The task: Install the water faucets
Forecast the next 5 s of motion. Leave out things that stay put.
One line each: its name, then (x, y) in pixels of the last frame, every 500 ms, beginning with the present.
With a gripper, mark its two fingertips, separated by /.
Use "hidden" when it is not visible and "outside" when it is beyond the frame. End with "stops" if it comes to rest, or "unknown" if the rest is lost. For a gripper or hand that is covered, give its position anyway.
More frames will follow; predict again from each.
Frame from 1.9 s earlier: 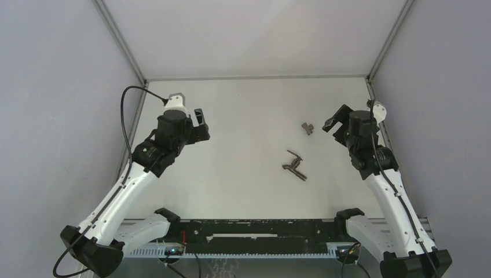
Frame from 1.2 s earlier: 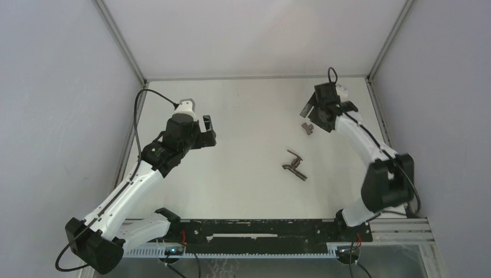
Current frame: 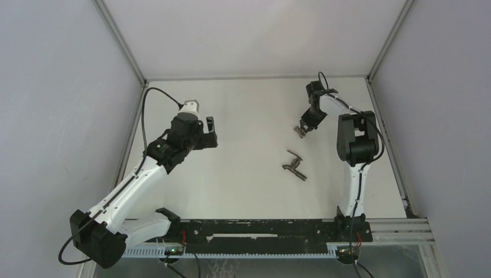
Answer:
small metal tee pipe fitting: (300, 131) (264, 166) (222, 216) (208, 226) (207, 227) (207, 227) (207, 227) (207, 226) (207, 211) (216, 183) (219, 171)
robot's left gripper: (193, 138)/(216, 136) (223, 139)/(241, 138) (233, 147)/(248, 142) (198, 164)/(219, 157) (189, 176)/(210, 167) (167, 164)/(186, 150) (160, 165)/(179, 151) (157, 165)/(177, 150) (157, 165)/(177, 150) (166, 168)/(185, 154) (193, 175)/(207, 162)
robot's right gripper: (304, 129)/(306, 131) (285, 134)/(285, 134) (262, 138)/(262, 138) (263, 147)/(270, 149) (237, 180)/(244, 175) (219, 213)/(219, 196) (209, 226)/(208, 206) (204, 229)/(204, 208) (208, 221)/(208, 211) (217, 187)/(220, 180) (221, 178)/(225, 171)

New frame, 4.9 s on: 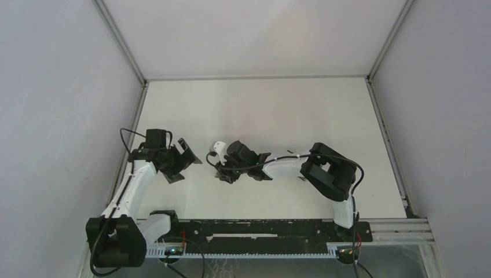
small metal tee pipe fitting: (219, 174) (216, 162) (216, 159) (216, 158) (214, 159) (213, 161) (213, 161) (219, 160) (236, 156) hidden hidden
robot's left gripper: (185, 176)/(200, 162) (207, 171)/(218, 162) (216, 166)/(220, 161) (214, 165)/(219, 159) (209, 157)/(214, 150) (212, 160)/(217, 153) (215, 159)/(217, 156) (213, 157)/(217, 154) (234, 150)/(239, 149) (249, 149)/(254, 150) (245, 150)/(255, 151)
robot's right gripper: (221, 177)/(224, 171) (215, 162)/(219, 156) (215, 161)/(219, 155) (216, 160)/(219, 154) (213, 166)/(216, 160) (214, 164)/(217, 158) (214, 163)/(218, 157) (218, 163)/(227, 153) (285, 136)/(300, 136) (304, 141)/(320, 144) (307, 143)/(323, 146)

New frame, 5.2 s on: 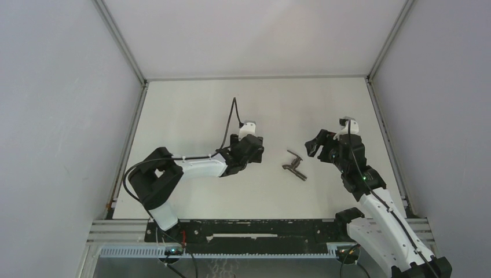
metal faucet with lever handle: (295, 166) (295, 166) (294, 167) (277, 175) (274, 177) (272, 173) (286, 164) (286, 155) (286, 155) (277, 167) (274, 176)
robot's left gripper: (242, 149)/(258, 151) (230, 136)/(253, 138) (220, 142)/(243, 144) (213, 138)/(236, 136) (212, 139)/(235, 137) (215, 143)/(238, 141) (252, 164)/(268, 167) (272, 165)/(283, 166) (279, 166)/(280, 166) (262, 172)/(263, 175) (256, 179)/(256, 181)
robot's right gripper: (307, 143)/(323, 147) (299, 157)/(314, 160) (291, 164)/(304, 169) (267, 173)/(280, 178) (274, 159)/(287, 161) (285, 166)/(285, 166) (299, 162)/(299, 162) (296, 152)/(296, 152) (295, 153)/(296, 154) (288, 155)/(293, 152) (274, 176)/(275, 163)

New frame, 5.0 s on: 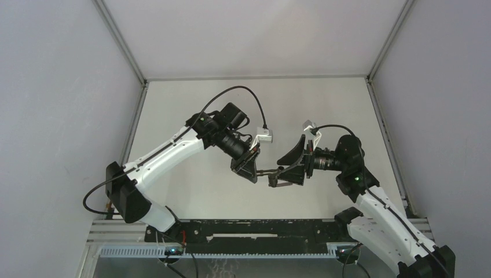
small metal tee pipe fitting: hidden hidden hidden hidden (248, 157) (248, 157) (248, 157) (248, 157) (251, 138) (246, 137) (239, 150)
metal faucet with lever handle: (274, 176) (273, 178) (273, 179) (274, 178) (288, 166) (300, 162) (302, 163) (302, 163) (295, 163) (276, 165) (269, 160)
robot's left gripper: (257, 178)/(257, 181) (256, 180)/(256, 182) (255, 181)/(255, 183) (256, 177)/(256, 184) (227, 132)/(243, 141) (233, 147)/(252, 151) (240, 153)/(253, 156) (245, 159)/(253, 161) (252, 152)/(257, 153) (248, 139)/(249, 137) (241, 156)/(241, 154)
robot's right gripper: (276, 175)/(277, 162) (264, 179)/(264, 171) (261, 179)/(261, 174) (262, 179)/(262, 175) (280, 159)/(283, 157) (299, 152)/(303, 151) (298, 154)/(302, 153) (298, 154)/(302, 154) (292, 158)/(296, 156) (269, 163)/(272, 157) (261, 159)/(264, 154)

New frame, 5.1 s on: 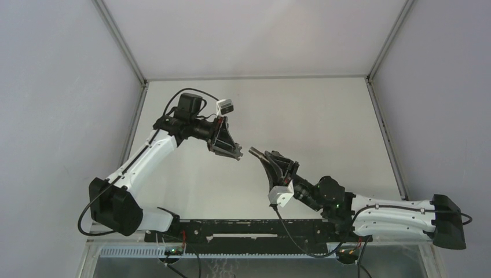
robot's right gripper: (261, 158)/(264, 153) (259, 158)/(261, 154) (255, 165)/(257, 162) stops

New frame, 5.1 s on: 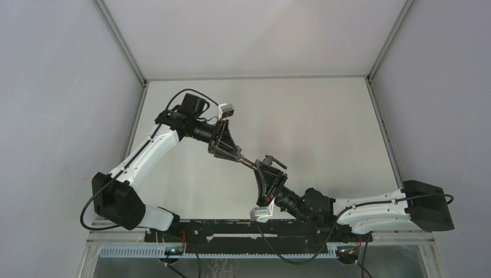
small metal tee pipe fitting: (238, 154) (238, 154) (239, 151) (239, 148) (238, 145) (237, 141) (236, 140) (235, 141) (233, 149) (233, 154) (234, 157)
metal faucet with lever handle: (263, 165) (263, 164) (262, 163) (261, 161) (260, 159) (259, 157) (257, 157) (258, 154) (260, 152) (263, 149) (261, 147)
robot's left gripper: (241, 160)/(242, 158) (240, 161)/(242, 158) (241, 157)/(243, 154) (242, 152)/(243, 150) (243, 148)/(243, 147) (243, 146)/(243, 145) (242, 142)/(243, 142) (241, 141)/(240, 143) (238, 148)/(240, 154) (239, 152)/(241, 159) (235, 151)/(237, 157)
robot's right gripper: (253, 164)/(255, 161) (253, 163)/(255, 160) (252, 162)/(254, 159) (251, 160)/(254, 155) (251, 157)/(254, 152) (250, 156)/(253, 150) (249, 153)/(250, 149) (250, 151)/(248, 149) (249, 149)/(248, 151) (250, 144)/(251, 148) (248, 143)/(249, 148)

